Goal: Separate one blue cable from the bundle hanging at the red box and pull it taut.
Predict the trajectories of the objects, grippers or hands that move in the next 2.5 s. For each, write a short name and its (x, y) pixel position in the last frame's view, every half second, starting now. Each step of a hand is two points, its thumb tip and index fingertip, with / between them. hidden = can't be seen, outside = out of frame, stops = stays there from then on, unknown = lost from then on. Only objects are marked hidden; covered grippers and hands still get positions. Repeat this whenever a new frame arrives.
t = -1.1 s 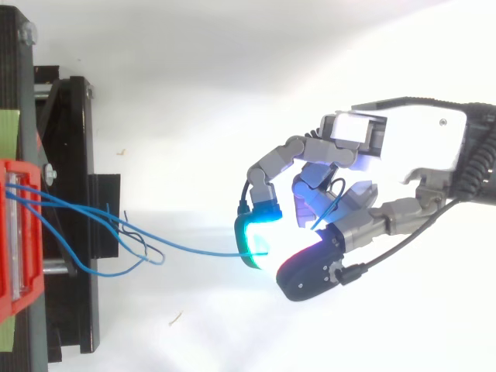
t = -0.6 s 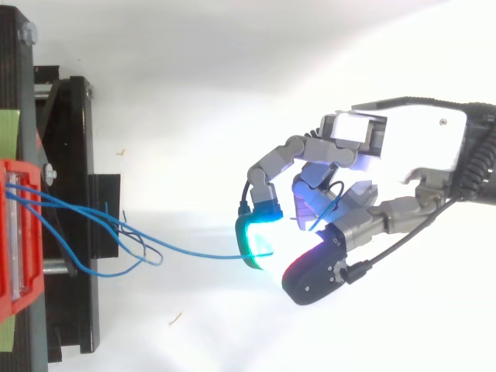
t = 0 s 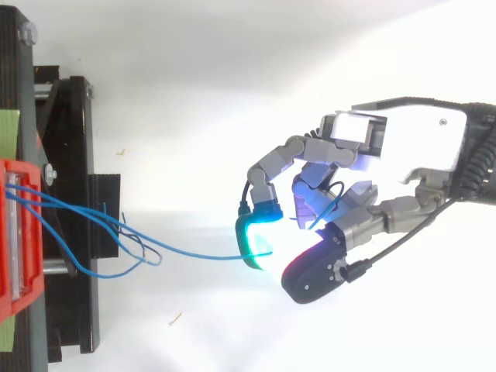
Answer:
blue cable: (184, 253) (184, 249) (184, 247) (184, 246) stops
robot hand: (287, 292)/(261, 266) (292, 296)/(262, 265) (286, 297)/(262, 265) (284, 290)/(262, 265) (277, 280)/(263, 265) (277, 281)/(263, 265)

